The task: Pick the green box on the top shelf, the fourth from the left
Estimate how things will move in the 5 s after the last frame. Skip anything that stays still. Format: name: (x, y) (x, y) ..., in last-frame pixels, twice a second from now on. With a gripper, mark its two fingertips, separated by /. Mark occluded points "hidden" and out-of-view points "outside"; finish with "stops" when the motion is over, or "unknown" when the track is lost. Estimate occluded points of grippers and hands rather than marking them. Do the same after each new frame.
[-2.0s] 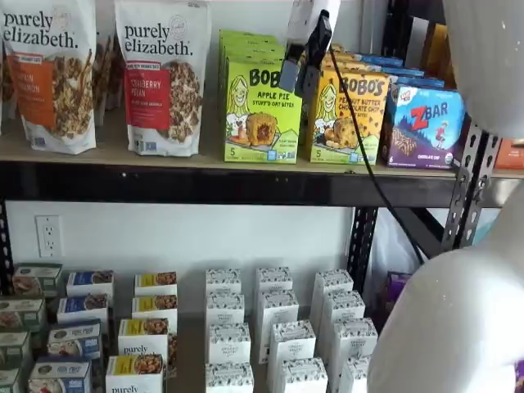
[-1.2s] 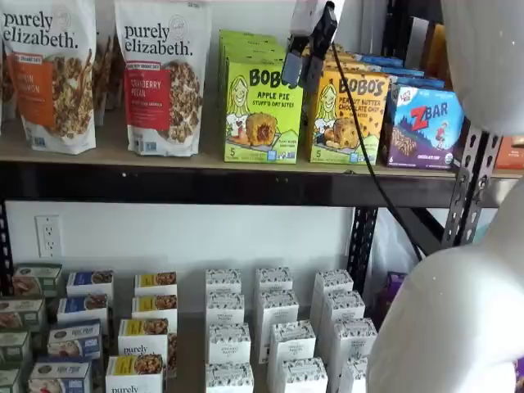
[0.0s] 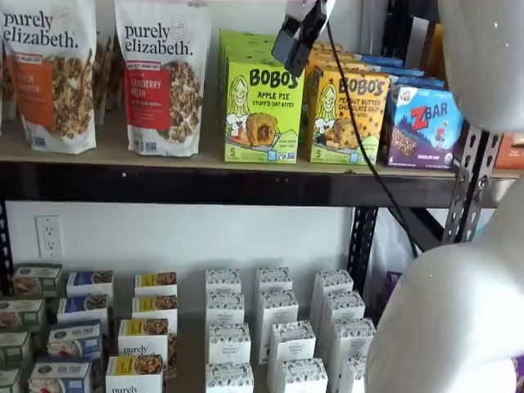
robot gripper: (278, 58)/(293, 74) (277, 53)/(290, 69) (277, 52)/(289, 69) (280, 56)/(291, 74) (281, 61)/(293, 79) (279, 65)/(289, 85) (278, 67)/(288, 89) (277, 70)/(286, 93) (277, 73)/(284, 96) stops

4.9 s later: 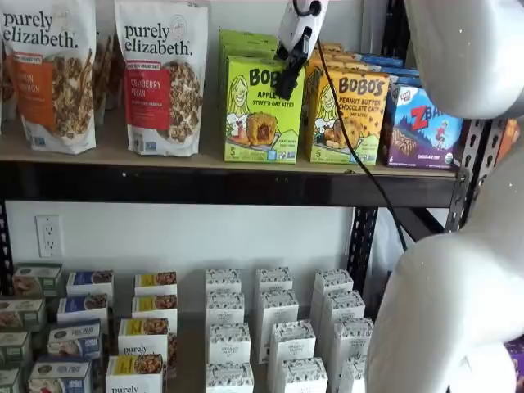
green Bobo's apple pie box: (263, 111) (263, 111) (263, 111) (262, 109) (262, 108) (263, 107) (265, 106) (270, 107) (277, 111) (284, 115) (291, 123)
robot gripper: (277, 74)/(282, 97) (277, 74)/(282, 97) (277, 76)/(281, 97) (277, 82)/(280, 96) (278, 86)/(279, 96) (279, 85)/(280, 95) (281, 83)/(282, 93) (286, 83)/(288, 92) (293, 87)/(295, 96) (301, 91)/(303, 101) (308, 99)/(310, 109)

